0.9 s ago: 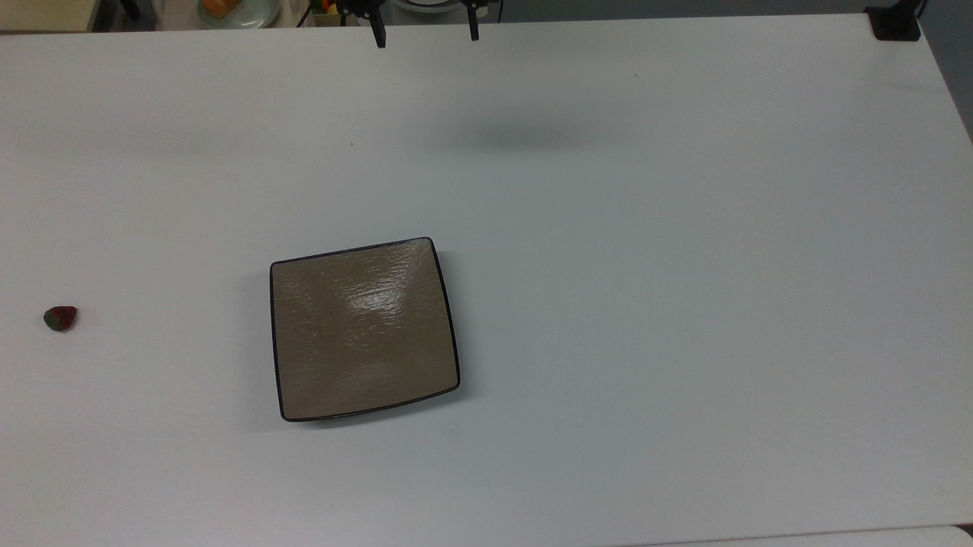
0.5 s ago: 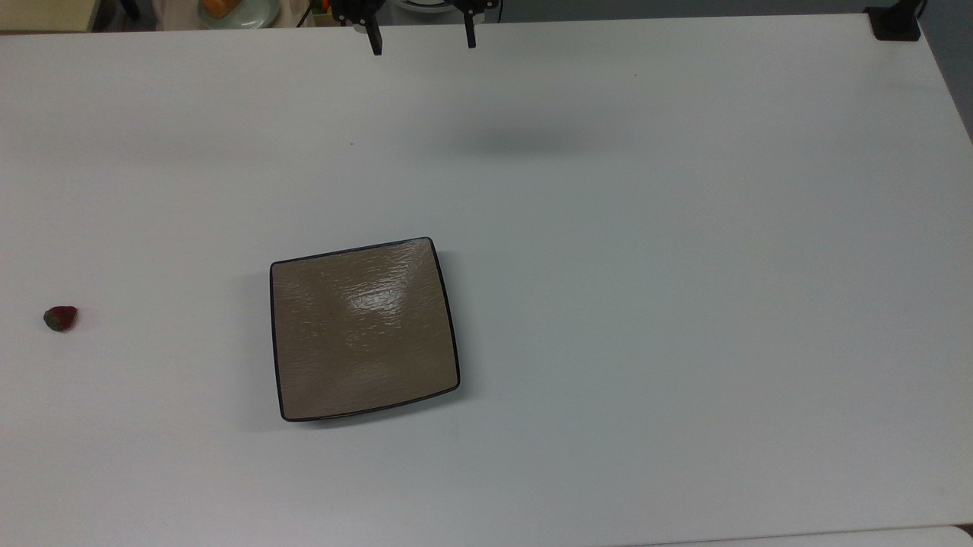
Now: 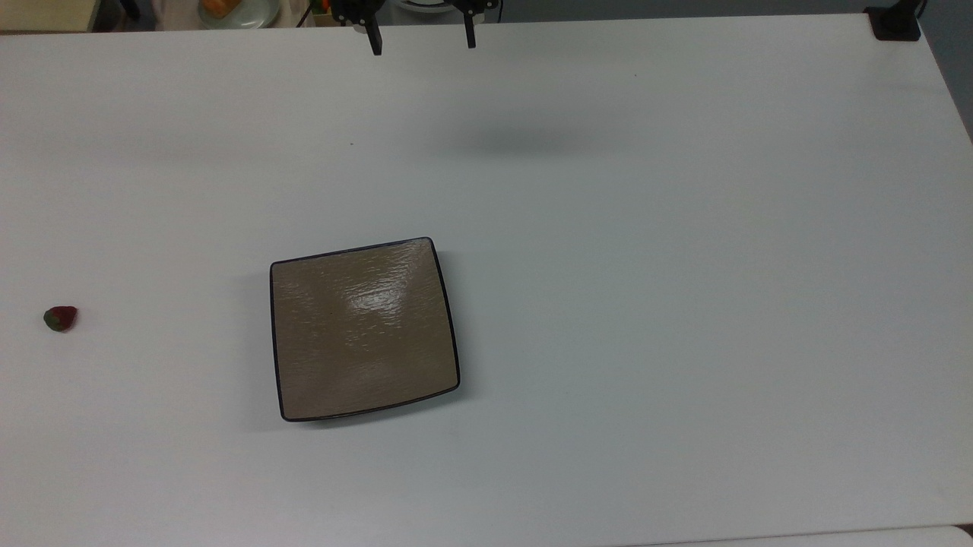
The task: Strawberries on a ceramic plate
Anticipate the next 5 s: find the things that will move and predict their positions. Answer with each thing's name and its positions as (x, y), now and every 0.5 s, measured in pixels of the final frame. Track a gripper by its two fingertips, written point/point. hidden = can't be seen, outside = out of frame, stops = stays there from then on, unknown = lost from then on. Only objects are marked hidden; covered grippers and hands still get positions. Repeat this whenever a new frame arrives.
gripper: (381, 50)/(466, 43) (374, 49)/(460, 43) (315, 39)/(402, 39) (211, 114)/(291, 127) (140, 191)/(211, 213) (83, 224)/(145, 252) (52, 264)/(106, 295) (47, 290)/(98, 322) (36, 303)/(79, 332) (46, 316)/(63, 328) (35, 318)/(53, 330)

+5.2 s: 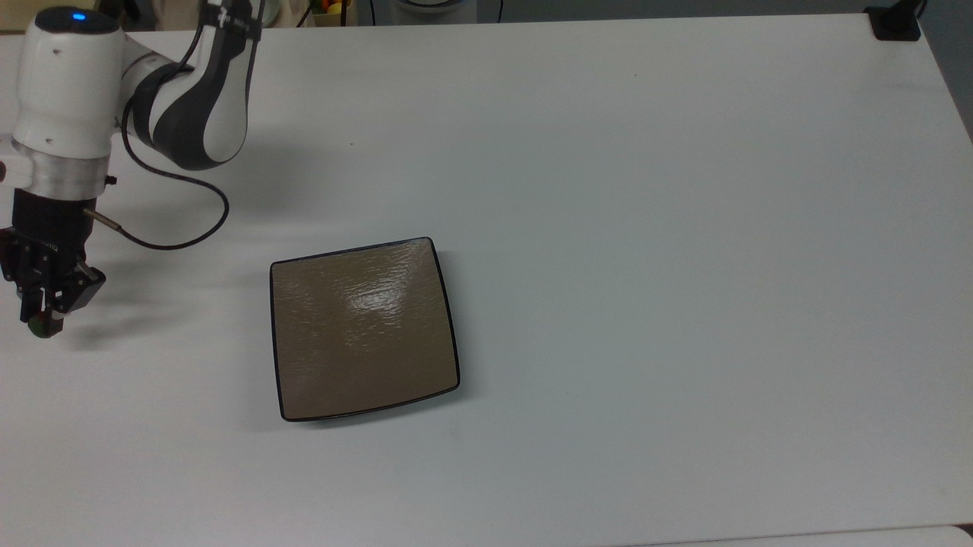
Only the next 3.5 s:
red strawberry: (43, 322) (139, 316) (285, 316) (359, 319) (384, 340) stops
gripper: (30, 320)/(49, 331) (104, 309)/(126, 317) (266, 318)/(290, 321) (343, 324)/(366, 322) (345, 341)/(394, 337) (332, 289)/(405, 282) (305, 104)/(386, 98) outside

